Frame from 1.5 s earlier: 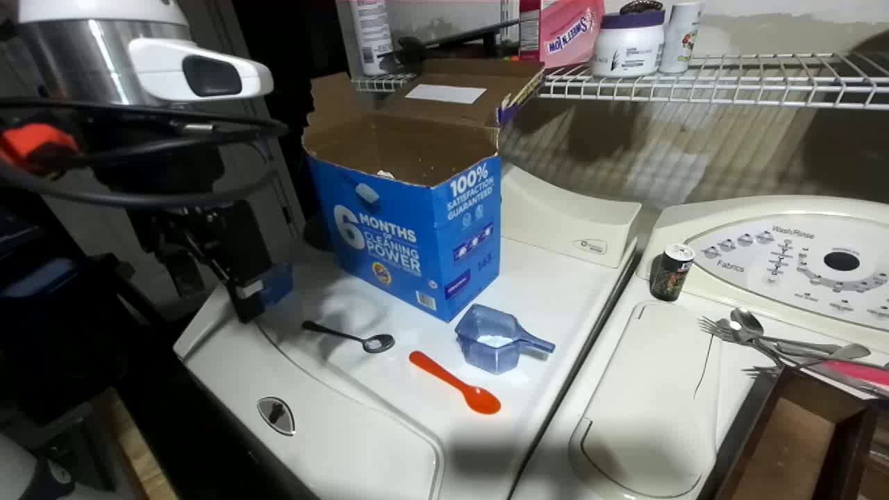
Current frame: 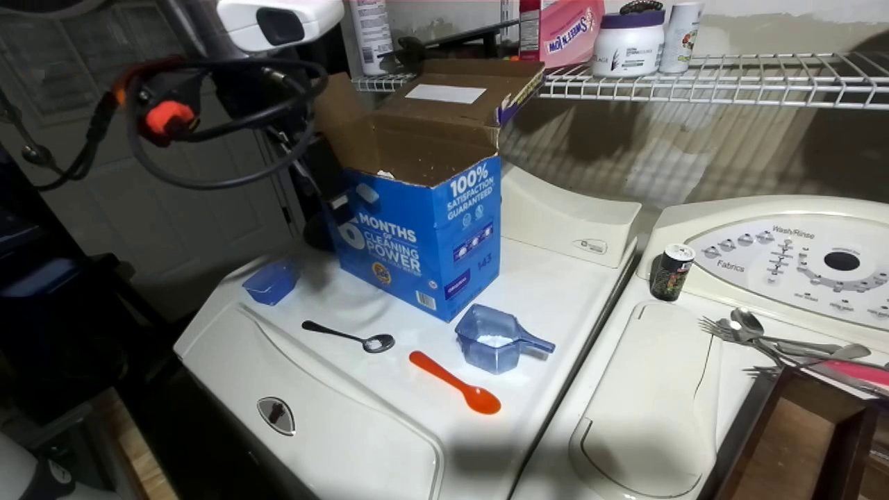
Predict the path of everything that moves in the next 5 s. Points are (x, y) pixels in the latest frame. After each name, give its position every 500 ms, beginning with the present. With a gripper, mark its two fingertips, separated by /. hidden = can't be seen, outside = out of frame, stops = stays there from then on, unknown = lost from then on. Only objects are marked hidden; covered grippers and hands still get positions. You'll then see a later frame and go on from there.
gripper: (345, 222)/(316, 194) (394, 222)/(374, 192) (401, 217)/(387, 183) (464, 209)/(467, 167) (512, 234)/(526, 199) (516, 237)/(530, 202) (515, 240)/(529, 205) (516, 300)/(522, 264) (530, 342)/(522, 303) (509, 360)/(513, 317) (517, 377)/(531, 332)

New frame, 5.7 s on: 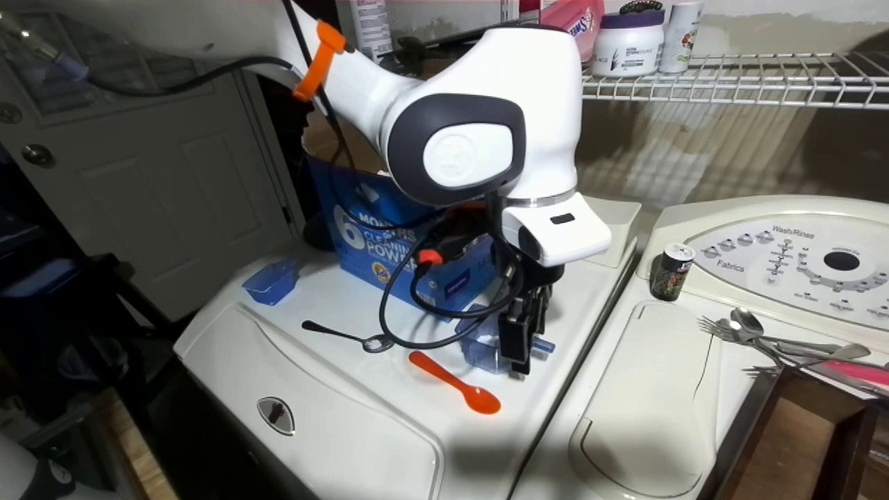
gripper: (521, 373)/(537, 335) (524, 366)/(534, 342) (526, 364)/(536, 341) (541, 345)/(555, 297) (520, 340)/(525, 290) (503, 352)/(503, 302) (497, 365)/(495, 314) (490, 381)/(489, 339) (489, 382)/(489, 355) (498, 367)/(498, 364) (533, 358)/(533, 355)

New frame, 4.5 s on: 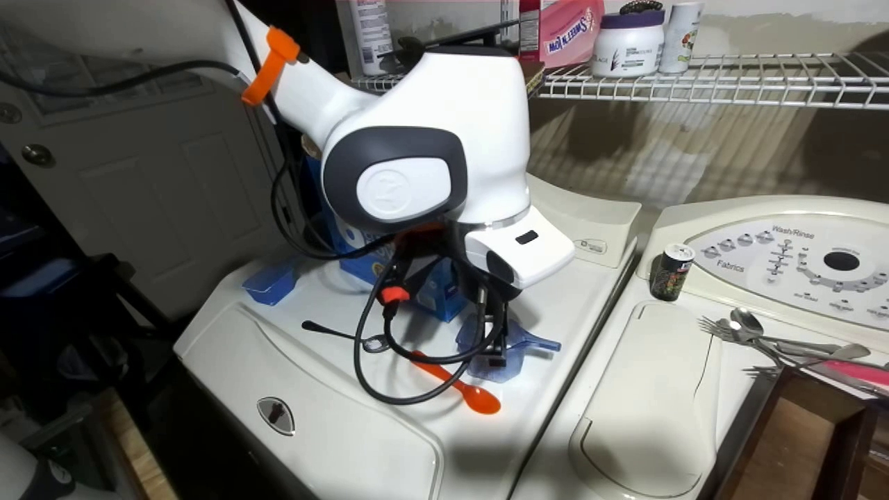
translucent blue scoop with white powder: (499, 344) (511, 334) (523, 323) (520, 324) (494, 351) (484, 369) (482, 370) (484, 369) (491, 379) (489, 389) (488, 395)
gripper: (498, 366)/(499, 364) (537, 356)/(537, 353) (551, 324)/(550, 322) (532, 318)/(531, 317) (494, 353)/(494, 352) (489, 360)/(489, 359) (485, 361)/(485, 360) (486, 358)/(486, 358) (495, 369)/(495, 368) (490, 383)/(490, 383) (489, 389)/(489, 388)

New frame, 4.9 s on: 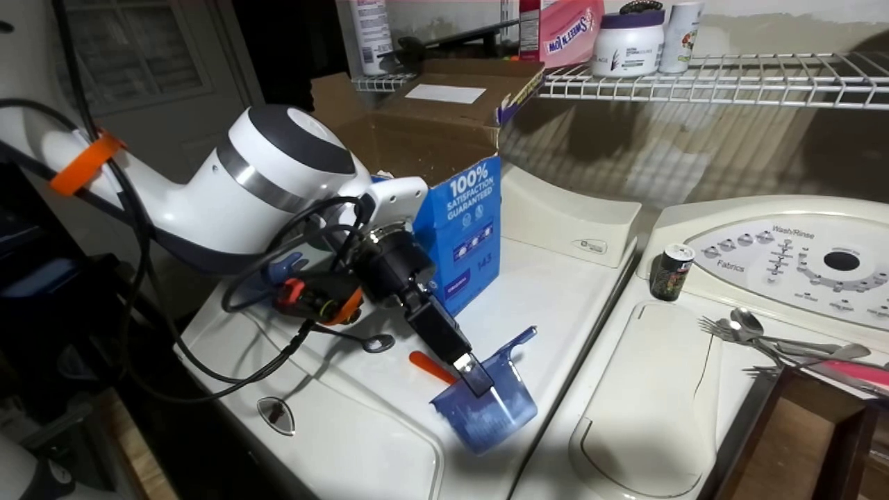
translucent blue scoop with white powder: (488, 396) (489, 393) (491, 391) (494, 388) (497, 387) (498, 386) (500, 383) stops
gripper: (488, 387)/(488, 387) (485, 386)/(486, 386) (489, 377)/(490, 377) (493, 377)/(493, 377) (496, 375)/(496, 375) (495, 374)/(496, 374) (499, 371)/(499, 371) (498, 367)/(499, 368) (499, 363)/(500, 364) stops

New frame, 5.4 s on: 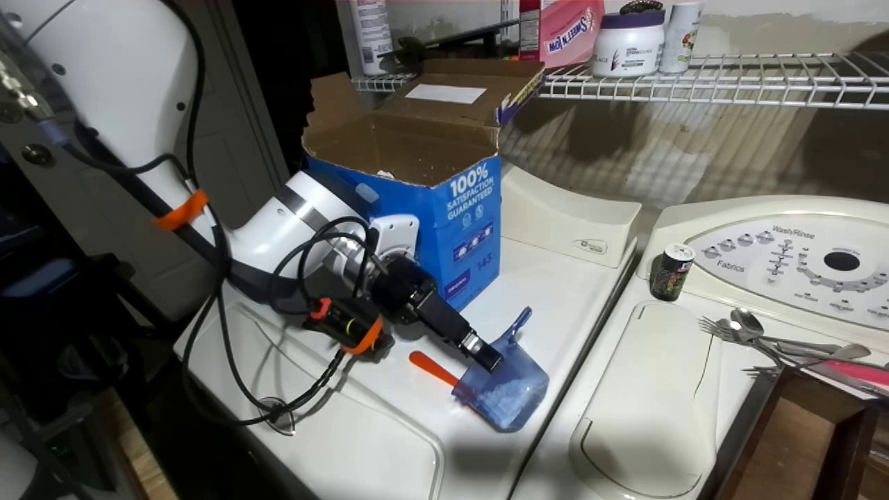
gripper: (498, 362)/(499, 363) (503, 356)/(504, 357) (502, 355)/(503, 356) (502, 353)/(503, 354) (503, 348)/(504, 349) stops

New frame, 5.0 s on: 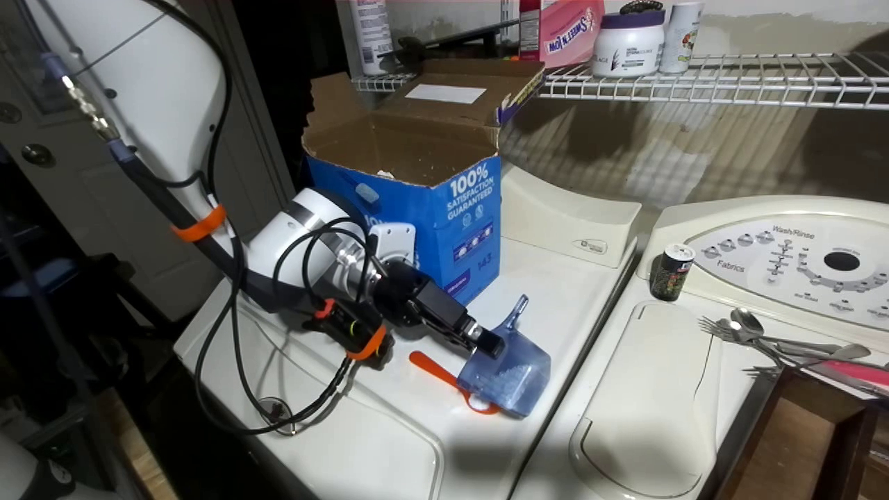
translucent blue scoop with white powder: (506, 365) (508, 374) (518, 373) (523, 389) (541, 387) (548, 370) (532, 355) (519, 351) (513, 349) stops
gripper: (498, 345)/(500, 347) (501, 357)/(502, 359) (513, 356)/(514, 357) (519, 375)/(520, 376) (535, 378)/(536, 378) (551, 364)/(551, 362) (535, 353)/(535, 351) (520, 357)/(521, 355) (508, 361)/(508, 359) (508, 361)/(510, 355) (520, 367)/(529, 336)

